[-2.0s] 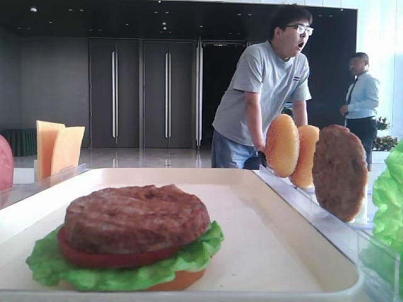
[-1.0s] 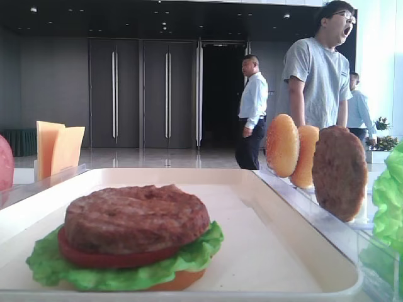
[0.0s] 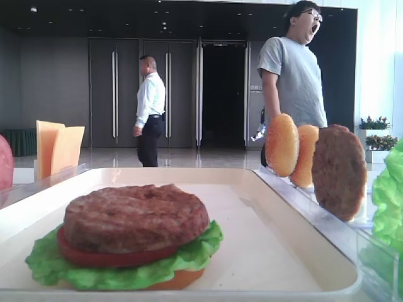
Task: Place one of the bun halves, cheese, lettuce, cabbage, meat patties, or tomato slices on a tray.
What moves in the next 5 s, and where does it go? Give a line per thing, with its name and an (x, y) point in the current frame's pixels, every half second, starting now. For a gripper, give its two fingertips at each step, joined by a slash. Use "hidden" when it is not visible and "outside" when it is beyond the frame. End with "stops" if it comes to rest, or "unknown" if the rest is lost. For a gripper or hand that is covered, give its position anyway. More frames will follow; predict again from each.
yellow cheese slice: (66, 155) (66, 155) (66, 155) (66, 155) (66, 155) (66, 155) (66, 155) (69, 144) (76, 117) (82, 90) (29, 32)
robot's left gripper: outside outside/(0, 63) (50, 93)/(75, 93) (61, 95)/(85, 95) (65, 114)/(89, 114) (66, 132)/(90, 132) (64, 132)/(87, 132) (60, 143)/(84, 145) (68, 138)/(72, 138) (77, 74)/(80, 74) outside

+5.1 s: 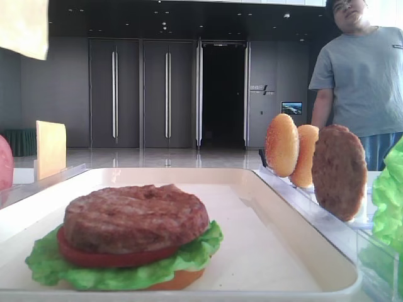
yellow cheese slice: (19, 22) hidden (60, 44) (129, 71) (138, 118) (121, 149) (130, 148) (138, 160) (127, 170) (120, 186) (113, 203)
robot's left gripper: outside outside (27, 20)/(30, 17) (108, 51)/(111, 47) (116, 89)/(119, 85) (96, 116)/(99, 112) (115, 125)/(118, 121) (115, 129)/(118, 124) (103, 146)/(127, 111) (39, 159)/(73, 109) (47, 96)/(77, 57)

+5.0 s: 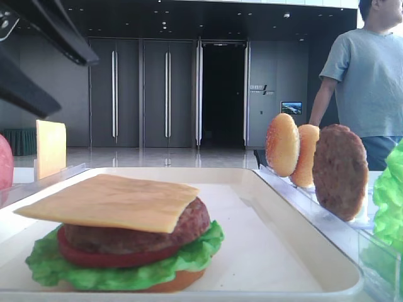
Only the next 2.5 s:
robot's left gripper: (50, 104)/(80, 62) outside outside stops

